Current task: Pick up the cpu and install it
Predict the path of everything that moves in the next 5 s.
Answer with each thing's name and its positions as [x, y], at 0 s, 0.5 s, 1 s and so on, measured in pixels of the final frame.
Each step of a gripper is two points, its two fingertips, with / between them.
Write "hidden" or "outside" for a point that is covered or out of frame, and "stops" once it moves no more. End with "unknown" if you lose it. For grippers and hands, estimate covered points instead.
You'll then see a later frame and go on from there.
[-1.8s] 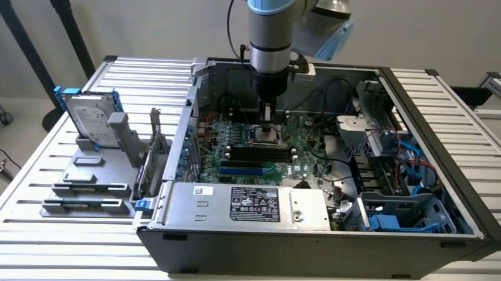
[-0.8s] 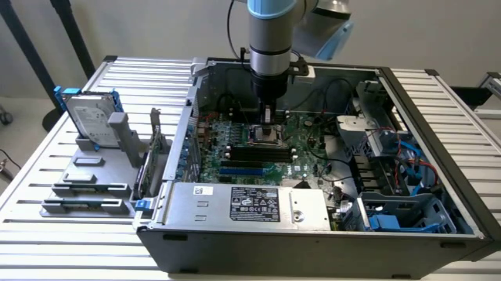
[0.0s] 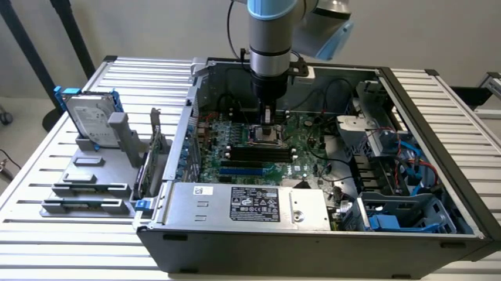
gripper: [267, 133]/[267, 131] [267, 133]/[267, 132] [267, 133]/[267, 132] [266, 133]/[266, 132] [267, 130]/[267, 129] [264, 129]/[264, 128] [259, 128]/[259, 127] [255, 127]/[255, 126] [251, 128]/[251, 126] stops

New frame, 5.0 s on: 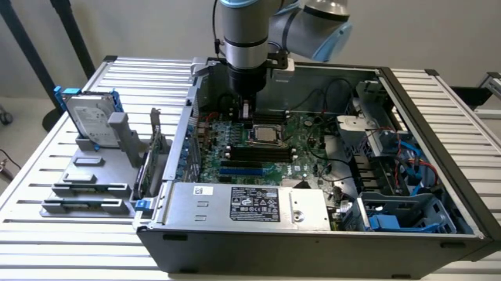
gripper: [249, 128]/[249, 126] [249, 128]/[249, 126] [249, 128]/[250, 126] [259, 125]/[259, 124] [269, 121]/[269, 120] [280, 117]/[280, 116] [290, 114]/[290, 113] [300, 113]/[300, 112] [310, 115]/[310, 114] [314, 118]/[313, 117] [312, 121]/[312, 119]

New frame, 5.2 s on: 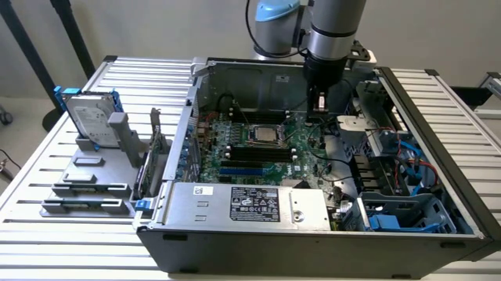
metal socket load plate: [283, 127] [278, 129] [273, 131] [269, 132] stops
gripper: [310, 122]/[310, 120] [302, 123]/[302, 122] [293, 122]/[293, 121] [283, 121]/[283, 119] [276, 120]/[276, 119] [269, 120]/[269, 119] [261, 121]/[261, 119] [253, 120]/[254, 119] [251, 121]/[251, 120] [251, 125]/[251, 124] [251, 128]/[251, 127]

